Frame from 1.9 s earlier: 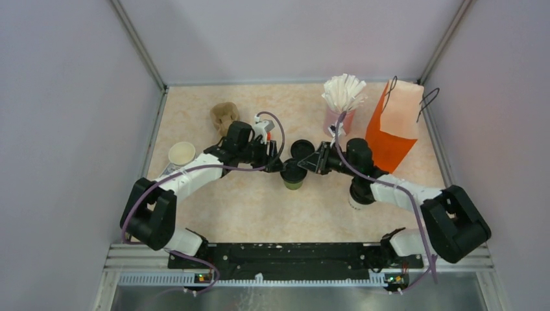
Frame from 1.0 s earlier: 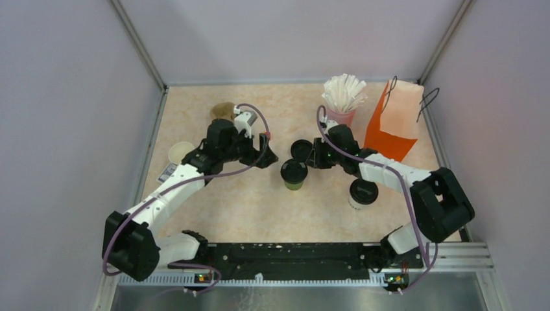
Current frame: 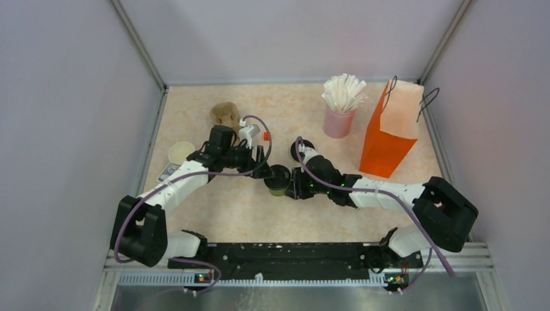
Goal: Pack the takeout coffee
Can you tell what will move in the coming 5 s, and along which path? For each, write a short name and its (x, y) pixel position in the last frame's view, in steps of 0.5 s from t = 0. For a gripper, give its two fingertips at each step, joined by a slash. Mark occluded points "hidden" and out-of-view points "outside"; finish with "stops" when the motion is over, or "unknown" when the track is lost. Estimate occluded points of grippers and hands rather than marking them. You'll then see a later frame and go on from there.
robot's right gripper: (285, 193)/(291, 192) (289, 171)/(295, 170) (285, 170)/(290, 170) (288, 172)/(292, 171) (290, 173)/(293, 173) (290, 173)/(292, 173) (287, 159)/(292, 159) (295, 169)/(299, 169) (292, 173)/(295, 174) (290, 176)/(292, 177) (290, 178)/(292, 178)

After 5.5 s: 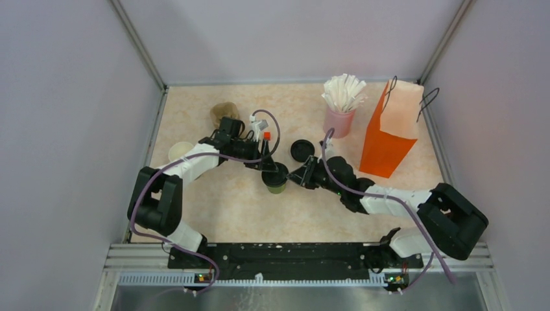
green coffee cup with black lid: (275, 178) (273, 174) (274, 173) (280, 179) (288, 189) stops
robot's left gripper: (270, 168)/(278, 170) (269, 165)/(277, 167) (269, 164)/(277, 167) (274, 168)/(282, 170) (286, 181)/(291, 182) (280, 152)/(291, 159) (269, 176)/(279, 180) (273, 179)/(282, 183) (276, 183)/(282, 186) stops
robot's right gripper: (288, 176)/(290, 177) (287, 172)/(288, 172) (288, 172)/(289, 172) (293, 172)/(299, 172) (304, 168)/(310, 167) (313, 178)/(318, 178) (307, 184)/(311, 183) (304, 179)/(308, 179) stops

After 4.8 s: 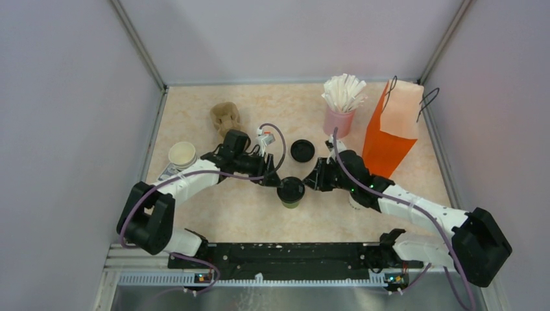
green coffee cup with black lid: (290, 192) (292, 192) (294, 192) (294, 192) (294, 192) (303, 196) (311, 209) (312, 211) (312, 211) (310, 210) (304, 207)
robot's left gripper: (277, 182)/(283, 185) (279, 182)/(285, 185) (277, 168)/(290, 173) (262, 166)/(276, 172) (273, 206)/(278, 208) (283, 190)/(288, 192) (280, 175)/(288, 178) (283, 186)/(293, 193) (291, 193)/(301, 202) (292, 190)/(302, 198) (281, 187)/(297, 194)
robot's right gripper: (304, 182)/(307, 182) (306, 182)/(308, 183) (309, 182)/(314, 182) (295, 170)/(306, 165) (291, 168)/(297, 166) (301, 176)/(307, 175) (319, 187)/(328, 187) (317, 201)/(328, 200) (319, 221)/(330, 223) (310, 215)/(320, 218) (306, 212)/(316, 214)

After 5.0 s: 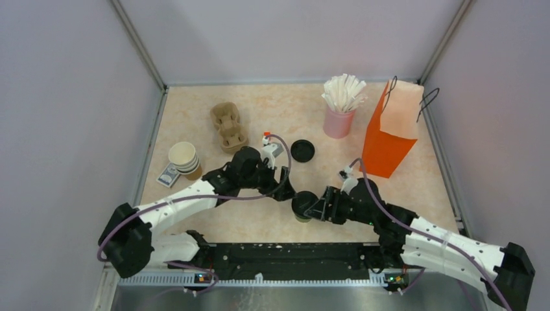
green coffee cup with black lid: (304, 207) (304, 207) (304, 207) (303, 206) (301, 205) (299, 204) stops
robot's left gripper: (281, 187)/(297, 195) (278, 213)/(292, 208) (283, 208)/(296, 204) (284, 206)/(297, 204) (286, 203)/(298, 203) (286, 202)/(299, 202) (286, 201)/(298, 200) (285, 199)/(296, 198) (279, 177)/(298, 179) (261, 173)/(275, 174) (258, 188)/(275, 189)
robot's right gripper: (306, 212)/(316, 214) (312, 205)/(324, 206) (309, 210)/(320, 212) (306, 210)/(315, 212) (306, 210)/(312, 212) (305, 210)/(310, 212) (304, 210)/(309, 212) (302, 208)/(307, 210) (305, 192)/(315, 194) (297, 189)/(303, 188) (290, 188)/(302, 187)

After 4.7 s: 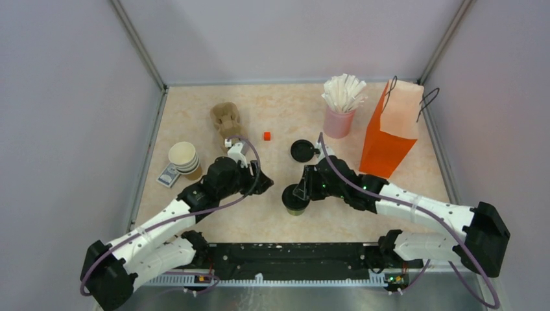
green coffee cup with black lid: (296, 199) (298, 200) (298, 199) (296, 199) (294, 199) (301, 198) (321, 190) (334, 181) stops
robot's left gripper: (262, 181)/(273, 182) (250, 177)/(270, 179) (220, 166)/(244, 172) (218, 169)/(242, 176) (217, 170)/(241, 177) (217, 170)/(241, 176) (217, 170)/(241, 177) (217, 171)/(242, 177) stops
robot's right gripper: (295, 192)/(300, 191) (284, 179)/(302, 174) (286, 197)/(307, 187) (280, 195)/(302, 184) (281, 197)/(303, 185) (284, 197)/(303, 186) (321, 181)/(341, 177) (324, 174)/(348, 170) (338, 130)/(367, 129) (415, 101)/(444, 111) (411, 118)/(434, 126)

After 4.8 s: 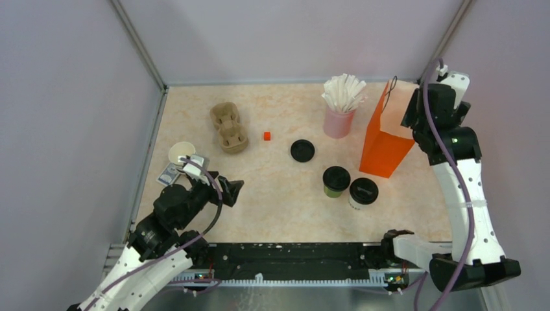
orange paper bag: (392, 128) (400, 117) (409, 106) (392, 93) (342, 90) (309, 130) (276, 169) (275, 171) stops
robot's left gripper: (219, 172)/(243, 180) (221, 172)/(244, 181) (220, 172)/(243, 181) (220, 172)/(243, 181) (207, 168)/(232, 174) (179, 152)/(207, 155) (198, 152)/(227, 154) (209, 137)/(236, 137) (218, 98)/(243, 89) (220, 119)/(232, 113) (223, 120)/(234, 114)
robot's right gripper: (417, 116)/(442, 125) (408, 116)/(421, 120) (419, 113)/(419, 113) (432, 64)/(432, 64) (354, 80)/(354, 80) (294, 146)/(294, 146) (294, 151)/(294, 151) (290, 152)/(308, 150) (335, 166)/(352, 155) (344, 153)/(365, 143) (331, 153)/(356, 140)

